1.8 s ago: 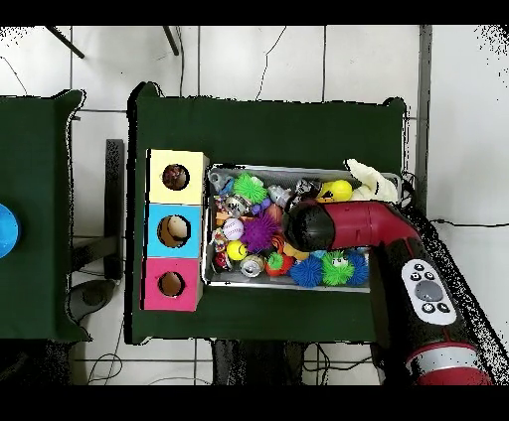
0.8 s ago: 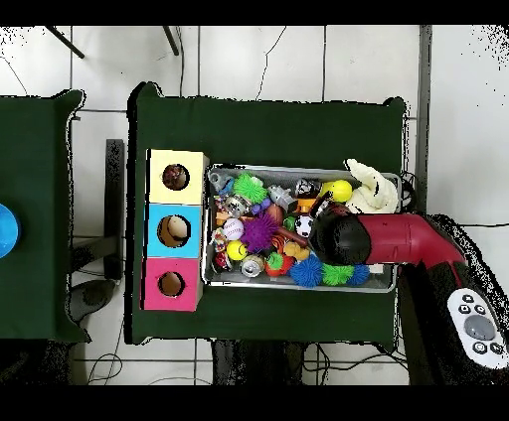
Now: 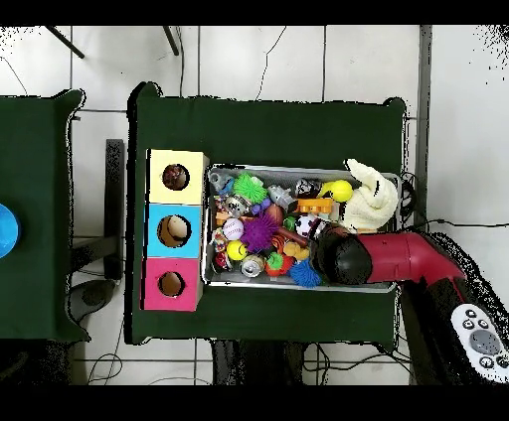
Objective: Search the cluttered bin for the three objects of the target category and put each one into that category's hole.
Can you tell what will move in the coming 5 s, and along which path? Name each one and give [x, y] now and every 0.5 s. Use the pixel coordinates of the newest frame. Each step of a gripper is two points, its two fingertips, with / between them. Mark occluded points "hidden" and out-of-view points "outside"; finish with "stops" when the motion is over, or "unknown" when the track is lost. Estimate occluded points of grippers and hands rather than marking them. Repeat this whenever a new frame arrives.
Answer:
gripper: [331, 226]/[331, 226] [328, 239]/[328, 239] [328, 248]/[328, 248] [325, 255]/[325, 255] [323, 259]/[323, 259] [314, 258]/[314, 258] [310, 257]/[310, 257] [312, 255]/[312, 255] [317, 253]/[317, 253] [318, 247]/[318, 247] [317, 243]/[317, 243]

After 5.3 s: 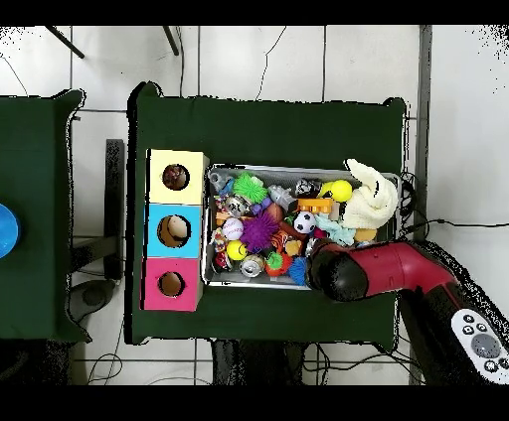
gripper: [318, 240]/[318, 240] [324, 237]/[324, 237] [320, 237]/[320, 237] [316, 233]/[316, 233] [310, 226]/[310, 226] [298, 214]/[298, 214] [296, 200]/[296, 200] [309, 200]/[309, 200] [319, 197]/[319, 197] [323, 198]/[323, 198] [321, 192]/[334, 198]

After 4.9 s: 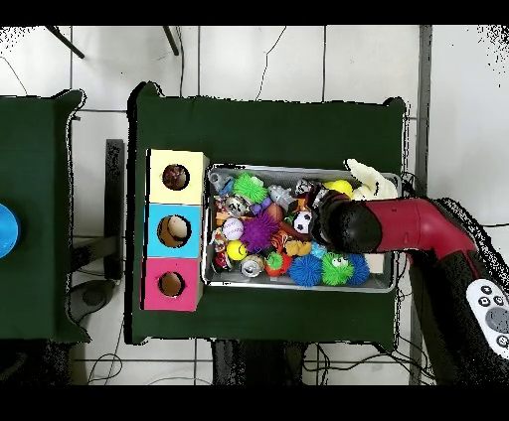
gripper: [325, 195]/[329, 197] [322, 191]/[337, 197] [323, 192]/[339, 196] [331, 205]/[347, 208] [330, 214]/[347, 217] [321, 210]/[337, 213] [316, 207]/[333, 210] [328, 221]/[345, 225] [337, 249]/[354, 254] [329, 259]/[346, 263] [305, 251]/[321, 252]

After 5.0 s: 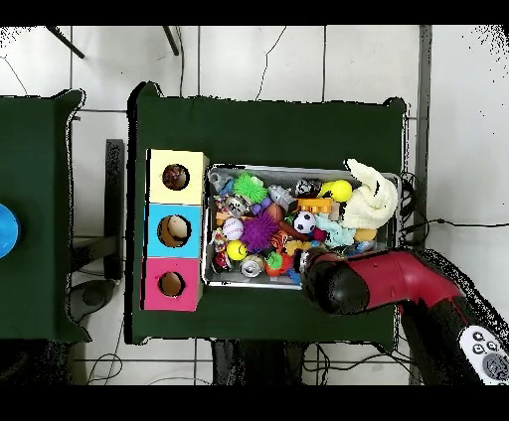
gripper: [306, 251]/[322, 252] [292, 257]/[307, 257] [290, 260]/[304, 261] [290, 259]/[305, 260] [296, 260]/[311, 261] [303, 255]/[318, 257] [305, 251]/[320, 253] [312, 242]/[327, 245] [318, 235]/[333, 238] [315, 222]/[330, 225] [311, 218]/[326, 220]

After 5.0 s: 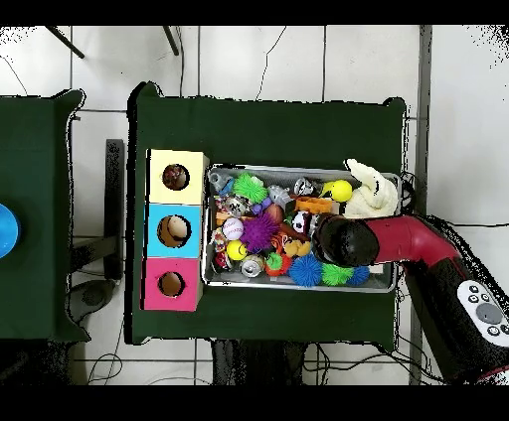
gripper: [311, 218]/[326, 221] [312, 218]/[327, 220] [326, 221]/[340, 225] [333, 225]/[348, 229] [332, 226]/[347, 229] [333, 228]/[348, 231] [328, 239]/[343, 241] [318, 249]/[333, 250] [306, 239]/[320, 239] [305, 237]/[320, 237] [319, 240]/[333, 241]

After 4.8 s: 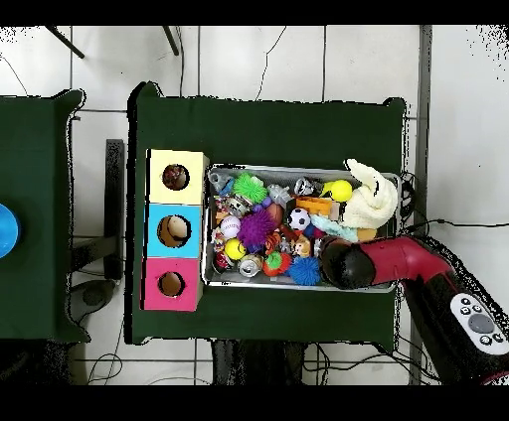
gripper: [314, 239]/[329, 240] [325, 241]/[340, 243] [325, 241]/[339, 243] [323, 240]/[333, 241] [327, 239]/[327, 239] [335, 235]/[335, 235] [329, 235]/[343, 238] [326, 236]/[342, 239] [323, 236]/[338, 239] [326, 236]/[341, 240] [333, 238]/[347, 242]

